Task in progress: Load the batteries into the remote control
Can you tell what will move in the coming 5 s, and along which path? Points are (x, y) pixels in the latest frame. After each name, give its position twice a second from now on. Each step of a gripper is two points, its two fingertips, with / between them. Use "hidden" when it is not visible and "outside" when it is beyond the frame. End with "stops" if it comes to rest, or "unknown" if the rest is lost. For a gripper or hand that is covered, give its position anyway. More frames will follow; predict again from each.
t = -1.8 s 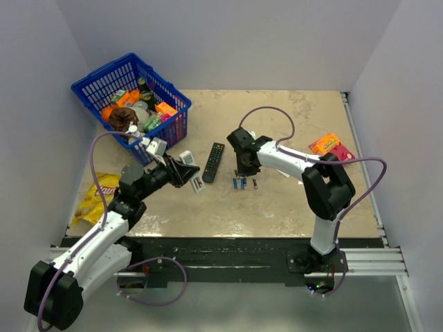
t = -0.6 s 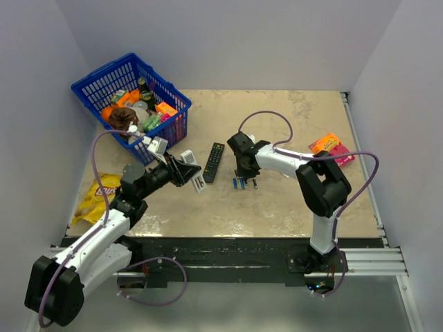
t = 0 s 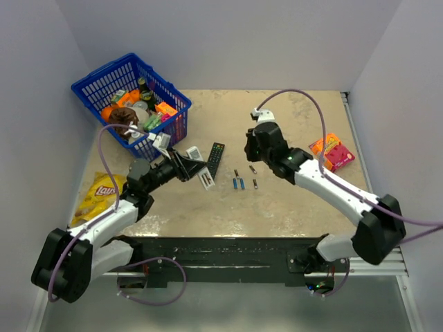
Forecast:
white remote control: (201, 168) (206, 155) (207, 149) (207, 147) (206, 146) (206, 147) (206, 146) (206, 144) (206, 142) stops
robot's left gripper: (204, 161)/(206, 163) (211, 147)/(213, 148) (212, 142)/(214, 143) (212, 139)/(213, 140) (212, 139)/(213, 140) (212, 140)/(214, 140) (213, 139)/(214, 140) (212, 138)/(214, 139) stops
robot's right gripper: (246, 149)/(248, 149) (225, 145)/(226, 144) (213, 151)/(214, 150) (212, 153)/(213, 152) (212, 153)/(213, 152) (211, 155)/(213, 153) (212, 156)/(213, 154) (210, 157)/(214, 153) (209, 158)/(215, 152) (207, 160)/(216, 149) (206, 161)/(217, 148)

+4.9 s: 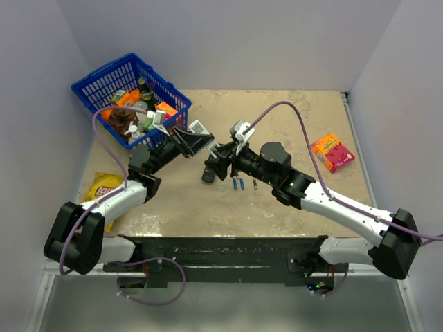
small black battery: (216, 151) (217, 150) (217, 149) (213, 146) (209, 151) (209, 157) (209, 159) (208, 160) hidden hidden hidden
robot's left gripper: (212, 135)/(213, 136) (211, 134)/(213, 135) (212, 135)/(213, 135) (206, 128)/(208, 128) (209, 132)/(211, 134) (211, 139)/(212, 140) stops
robot's right gripper: (206, 161)/(217, 148) (205, 162)/(218, 147) (205, 162)/(222, 143) (212, 163)/(224, 135) (215, 165)/(216, 143) (210, 161)/(210, 148) (210, 157)/(210, 148) (210, 155)/(210, 151) (209, 155)/(209, 152) (207, 157)/(207, 154) (206, 158)/(206, 155)

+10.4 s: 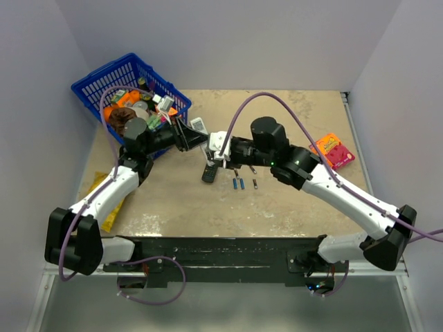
white remote control: (204, 141) (199, 147) (196, 153) (196, 156) (197, 156) (198, 157) (200, 158) (201, 160) stops
small black battery: (209, 155) (205, 160) (201, 165) (201, 167) (202, 167) (204, 168) (207, 169) (209, 171) stops
small black battery: (253, 169) (253, 169) (253, 169) (253, 169) (253, 169) hidden hidden (228, 157) hidden hidden hidden
robot's left gripper: (208, 136)/(210, 137) (202, 142)/(204, 142) (198, 147)/(201, 148) (198, 150)/(201, 150) (199, 149)/(201, 150) (200, 149)/(203, 150) (202, 152)/(204, 152) (203, 154)/(205, 153) (205, 154)/(207, 153) stops
robot's right gripper: (208, 158)/(210, 147) (228, 140)/(245, 121) (246, 160)/(257, 154) (254, 171)/(259, 169) (254, 173)/(258, 171) (253, 172)/(255, 171) (250, 168)/(251, 167) (224, 169)/(226, 168) (219, 176)/(221, 175) stops

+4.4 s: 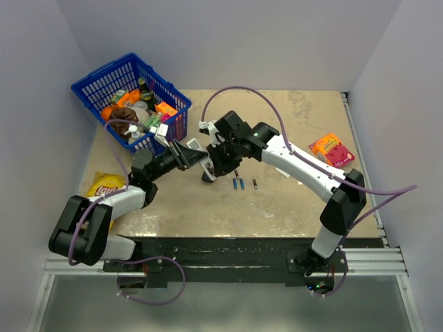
robot's right gripper: (217, 174)/(218, 173) (217, 175)/(218, 174) (217, 176)/(219, 174) (216, 176)/(220, 173) (213, 168)/(218, 165) (215, 157)/(223, 148) (223, 179)/(227, 169) (223, 181)/(225, 173) stops

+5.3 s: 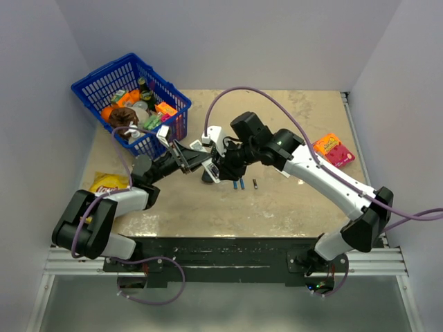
small black battery: (213, 172) (213, 172) (210, 172) (209, 171) (206, 170) (203, 171) stops
small black battery: (215, 171) (215, 170) (213, 171) (211, 170) (208, 168) (205, 171) stops
robot's left gripper: (211, 157)/(211, 155) (212, 155)/(212, 154) (211, 155)/(211, 154) (210, 153)/(211, 153) (205, 150)/(207, 150) (200, 155)/(202, 155) stops
robot's right gripper: (220, 177)/(222, 170) (220, 176)/(222, 171) (218, 178)/(220, 175) (217, 174)/(219, 173) (249, 148)/(263, 143) (270, 160)/(290, 159) (268, 164)/(288, 162) (269, 167)/(287, 166) (273, 176)/(287, 175) (275, 181)/(286, 180) (275, 181)/(287, 180)

